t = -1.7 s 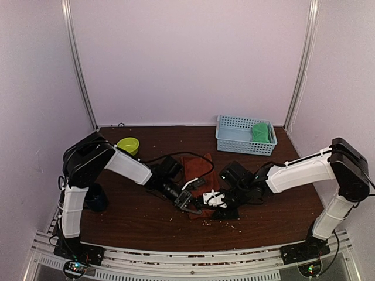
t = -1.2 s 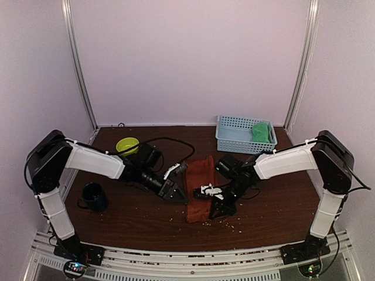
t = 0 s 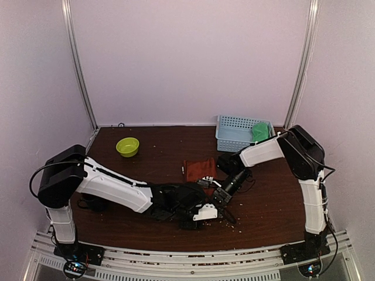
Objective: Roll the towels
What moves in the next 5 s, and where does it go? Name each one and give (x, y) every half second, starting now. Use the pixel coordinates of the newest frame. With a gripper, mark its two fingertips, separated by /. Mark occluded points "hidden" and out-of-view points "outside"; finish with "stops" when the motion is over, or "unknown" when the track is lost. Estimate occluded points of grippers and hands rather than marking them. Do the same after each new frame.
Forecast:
red towel: (203, 188) (203, 188) (209, 194) (209, 194) (209, 193) (208, 192) (207, 191) (208, 191) (209, 191) (210, 191) (211, 194)
robot's left gripper: (202, 210)/(202, 222) (205, 214)/(205, 216) (209, 223)/(209, 224) (211, 217)/(211, 218) (210, 215)/(210, 215) (210, 215)/(210, 215) (193, 199)/(196, 201) (194, 187)/(197, 202) (205, 205)/(204, 217) (207, 208)/(207, 212) (208, 221)/(209, 224)
robot's right gripper: (209, 213)/(209, 213) (214, 204)/(214, 203) (244, 144)/(245, 141) (246, 171)/(244, 163) (229, 219)/(227, 210) (217, 218)/(216, 209) (217, 215)/(217, 214) (214, 211)/(215, 211) (215, 212)/(215, 212) (217, 211)/(218, 211) (232, 155)/(233, 153)

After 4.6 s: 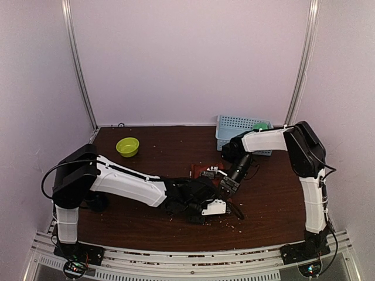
red towel: (210, 191) (211, 195) (212, 197) (212, 197) (211, 197) (209, 201) (209, 202) (209, 201) (209, 201) (210, 201) (218, 202)
robot's left gripper: (208, 210)/(208, 213) (210, 220)/(210, 222) (212, 219)/(213, 220) (212, 219)/(213, 219) (211, 219)/(212, 219) (177, 180)/(182, 188) (195, 190)/(197, 206) (200, 215)/(199, 228) (206, 208)/(205, 223) (208, 214)/(207, 220) (218, 218)/(218, 222)
robot's right gripper: (218, 204)/(218, 203) (239, 149)/(240, 146) (233, 202)/(231, 196) (226, 223)/(223, 213) (219, 217)/(218, 213) (215, 220)/(215, 217) (213, 217)/(214, 216) (213, 217)/(213, 216) (213, 217)/(214, 217) (214, 216)/(214, 216) (229, 140)/(230, 136)

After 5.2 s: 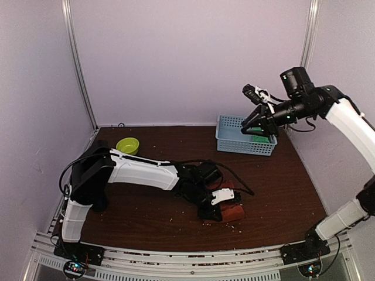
red towel: (222, 203) (223, 203) (223, 203) (220, 202) (221, 205) (221, 204) (221, 204) (220, 203) (216, 204) (212, 204) (209, 206)
robot's left gripper: (220, 217)/(220, 221) (221, 215)/(222, 216) (220, 216)/(221, 217) (206, 206)/(209, 209) (183, 176)/(187, 190) (214, 201)/(214, 217) (219, 210)/(218, 219) (218, 213)/(218, 218) (215, 216)/(215, 221) (211, 217)/(212, 221) (205, 211)/(206, 213)
robot's right gripper: (241, 132)/(242, 127) (245, 209)/(242, 200) (229, 218)/(228, 205) (224, 211)/(224, 208) (225, 215)/(225, 214) (225, 213)/(225, 212) (225, 211)/(225, 211) (230, 185)/(230, 182) (224, 203)/(225, 200) (210, 178)/(212, 174) (238, 175)/(235, 166)

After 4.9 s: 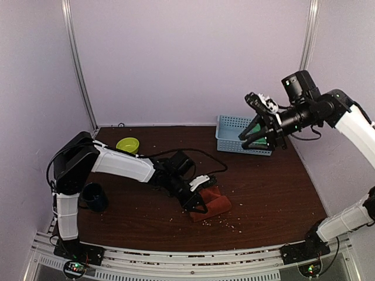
red towel: (209, 205) (209, 207) (209, 207) (204, 213) (201, 213) (201, 212) (201, 211) (207, 210) (213, 208) stops
robot's left gripper: (205, 211)/(206, 213) (206, 213)/(207, 214) (206, 213)/(207, 214) (186, 204)/(191, 208) (162, 166)/(170, 186) (188, 200)/(190, 220) (193, 209)/(194, 223) (205, 212)/(206, 221) (208, 211)/(210, 217) stops
robot's right gripper: (241, 148)/(239, 140) (223, 217)/(220, 204) (216, 221)/(214, 207) (212, 215)/(211, 210) (204, 216)/(204, 214) (203, 212)/(203, 211) (203, 211)/(204, 209) (231, 143)/(230, 136) (240, 190)/(234, 181) (230, 221)/(225, 206) (217, 218)/(214, 201)

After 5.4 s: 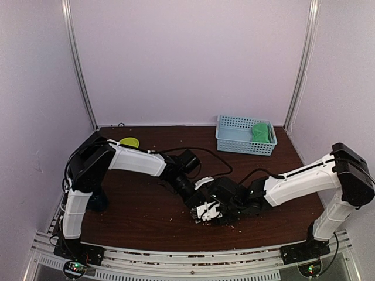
red towel: (214, 210) (211, 203) (219, 171) (241, 128) (253, 112) (259, 113) (261, 114) (255, 124) (253, 122) (251, 123) (249, 130)
robot's left gripper: (206, 212)/(208, 214) (166, 189)/(174, 194) (170, 162)/(180, 166) (185, 149)/(195, 151) (202, 144)/(212, 145) (223, 141)/(233, 145) (216, 161)/(225, 166) (197, 166)/(206, 172) (194, 168)/(204, 174) (194, 168)/(204, 174) (192, 170)/(202, 176)
robot's right gripper: (214, 218)/(211, 205) (205, 209)/(205, 202) (215, 177)/(217, 171) (241, 121)/(245, 118) (250, 111)/(255, 109) (258, 111)/(263, 110) (259, 110)/(264, 109) (252, 124)/(256, 123) (249, 117)/(253, 116) (250, 118)/(255, 116) (250, 131)/(254, 129)

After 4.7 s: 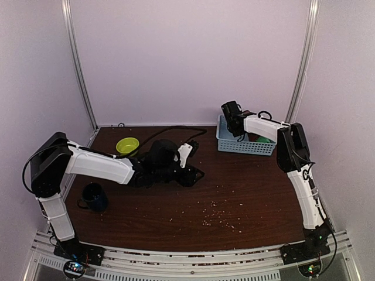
red towel: (249, 126) (248, 132) (251, 132) (250, 133) (249, 133) stops
robot's left gripper: (194, 169)/(203, 175) (191, 170)/(201, 176) (190, 171)/(200, 177) (188, 173)/(198, 179) (188, 174)/(198, 179) (189, 172)/(199, 178) (189, 172)/(199, 178) (188, 174)/(198, 180) (188, 174)/(198, 180) (187, 177)/(197, 182) (186, 178)/(196, 184)
robot's right gripper: (249, 126)/(253, 124) (249, 135)/(253, 133) (246, 135)/(256, 133) (240, 133)/(257, 130) (238, 128)/(256, 126) (257, 113)/(263, 112) (262, 135)/(262, 135) (255, 139)/(255, 139) (258, 137)/(259, 137) (239, 118)/(242, 117) (238, 132)/(240, 132)

